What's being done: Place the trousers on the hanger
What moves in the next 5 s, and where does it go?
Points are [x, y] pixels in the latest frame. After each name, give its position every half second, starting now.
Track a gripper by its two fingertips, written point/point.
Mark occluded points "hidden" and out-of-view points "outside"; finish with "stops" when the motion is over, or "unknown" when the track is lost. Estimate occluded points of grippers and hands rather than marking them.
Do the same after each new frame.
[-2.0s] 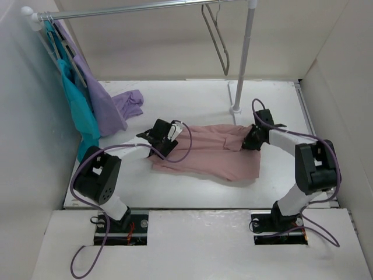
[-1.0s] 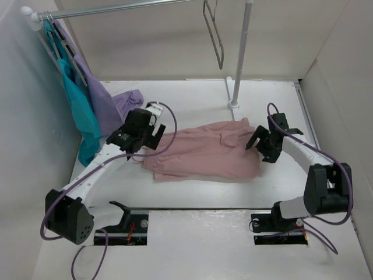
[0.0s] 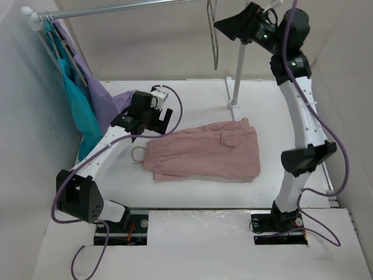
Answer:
grey hanger: [213, 29] [206, 21] [206, 21] [203, 19] [202, 24] [206, 22] [208, 21] [206, 25] [205, 28] [204, 28] [201, 34]
robot's left gripper: [145, 117]/[165, 126] [145, 123]/[164, 131] [144, 124]/[163, 133] [141, 125]/[161, 134] [140, 124]/[159, 134] [139, 127]/[159, 136] [139, 128]/[158, 138] [139, 128]/[158, 138] [142, 129]/[161, 140] [148, 125]/[167, 136] [149, 126]/[167, 138]
robot's right gripper: [215, 23]/[225, 26] [204, 27]/[209, 32] [200, 27]/[202, 29] [192, 26]/[194, 32] [191, 21]/[193, 30] [193, 14]/[193, 25] [200, 4]/[199, 9] [193, 10]/[193, 11] [188, 20]/[188, 21] [188, 18]/[188, 19] [187, 23]/[186, 23]

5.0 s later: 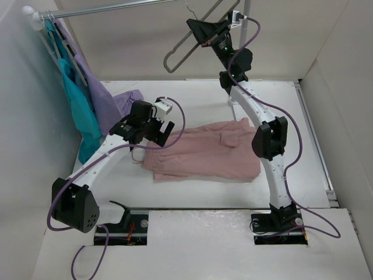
grey hanger: [202, 30] [194, 69] [206, 110] [217, 143] [216, 147] [215, 152] [217, 151] [221, 145] [225, 143] [224, 150] [221, 154]
robot's left gripper: [149, 126]/[167, 138] [159, 138]/[169, 151] [160, 137]/[171, 152] [186, 141]/[195, 148] [195, 150]/[196, 151] [197, 151]/[198, 151] [204, 144]/[204, 144] [212, 132]/[212, 133] [221, 131]/[221, 131] [212, 139]/[212, 139] [208, 146]/[209, 146]
robot's right gripper: [187, 21]/[187, 21] [179, 65]/[179, 66] [192, 110]/[192, 111] [202, 147]/[203, 147] [202, 153]/[202, 153] [203, 156]/[205, 156] [217, 141]/[225, 145] [247, 147]/[261, 158] [245, 151]/[256, 162] [247, 149]/[247, 149] [220, 155]/[220, 155]

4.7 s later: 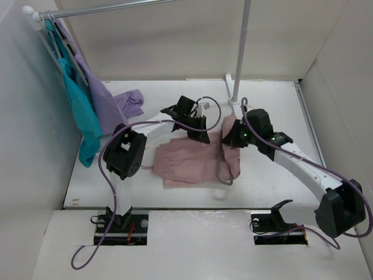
pink trousers: [202, 156] [201, 159] [199, 160] [200, 161] [201, 162] [201, 163] [198, 164] [197, 165] [197, 165] [197, 163] [198, 161]
robot's left gripper: [209, 143]/[210, 143] [207, 146]/[208, 146] [221, 148]/[221, 148] [217, 148]/[217, 148] [214, 150]/[214, 151] [219, 144]/[219, 144] [232, 145]/[232, 146] stops
robot's right gripper: [223, 141]/[223, 141] [223, 157]/[223, 157] [214, 157]/[214, 157] [222, 154]/[229, 156] [233, 126]/[240, 128] [221, 144]/[221, 144] [215, 144]/[215, 144] [220, 142]/[225, 144] [227, 167]/[227, 167] [213, 169]/[213, 169] [233, 146]/[235, 147]

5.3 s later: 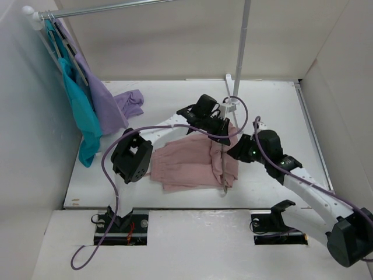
pink trousers: [198, 160] [198, 160] [198, 155] [201, 153] [201, 153] [201, 153] [201, 154] [199, 152] [200, 145] [206, 151] [221, 146]
grey hanger: [223, 154] [224, 154] [223, 152] [231, 152] [232, 152] [232, 152] [236, 149] [233, 145] [228, 142] [231, 141] [232, 129]
robot's left gripper: [230, 144]/[230, 144] [229, 143]/[229, 143] [222, 139]/[230, 143] [215, 123]/[229, 133] [211, 145]/[224, 151] [217, 144]/[229, 150] [224, 147]/[225, 147] [224, 130]/[225, 130] [213, 116]/[214, 117] [178, 151]/[181, 155] [161, 145]/[171, 159]
robot's right gripper: [227, 152]/[231, 153] [221, 161]/[225, 162] [220, 157]/[221, 157] [228, 155]/[229, 156] [228, 156]/[229, 156] [228, 156]/[229, 156] [231, 154]/[232, 154] [233, 150]/[233, 150] [226, 148]/[227, 148] [231, 148]/[232, 149] [234, 127]/[234, 127]

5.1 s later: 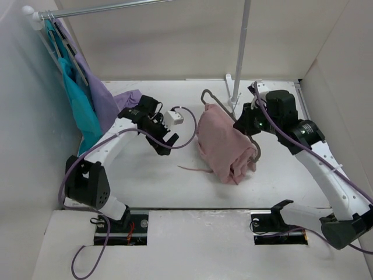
pink trousers: [226, 144] [221, 153] [222, 162] [224, 157] [223, 151] [223, 154] [224, 157] [224, 130] [222, 76] [214, 33] [210, 24]
grey hanger: [231, 125] [232, 130] [231, 138] [230, 135] [231, 130] [231, 132] [232, 133] [233, 106] [232, 59] [231, 23] [226, 14]
robot's left gripper: [160, 138]/[170, 153] [179, 83]/[189, 111] [197, 101]/[200, 119] [194, 118]/[194, 120] [194, 120]/[194, 121] [195, 124]/[195, 126] [192, 123]/[192, 125] [178, 100]/[191, 123] [145, 112]/[167, 127] [140, 120]/[162, 133] [138, 121]/[160, 134]
robot's right gripper: [234, 125]/[234, 124] [230, 130]/[230, 130] [228, 138]/[229, 138] [226, 138]/[228, 136] [237, 114]/[243, 107] [230, 132]/[241, 122] [229, 139]/[229, 139] [240, 116]/[241, 116] [228, 53]/[229, 53] [224, 17]/[224, 17] [220, 16]/[220, 16]

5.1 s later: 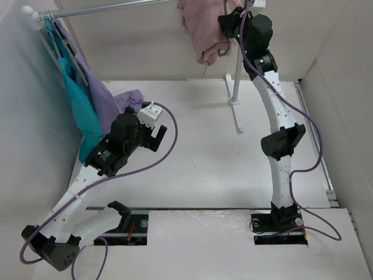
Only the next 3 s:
pink trousers: [209, 24] [210, 26] [223, 55] [222, 56] [220, 52] [224, 60] [221, 55]
grey hanger: [225, 14] [226, 15] [230, 26] [229, 28] stops
robot's left gripper: [138, 122]/[160, 135] [138, 122]/[160, 134] [137, 123]/[159, 136] [137, 123]/[159, 136] [133, 122]/[155, 134] [116, 135]/[139, 141] [107, 134]/[131, 137]
robot's right gripper: [220, 16]/[220, 16] [220, 15]/[221, 15] [219, 11]/[239, 13] [231, 23]/[253, 22] [249, 65]/[271, 62] [251, 143]/[266, 148] [257, 143]/[271, 150]

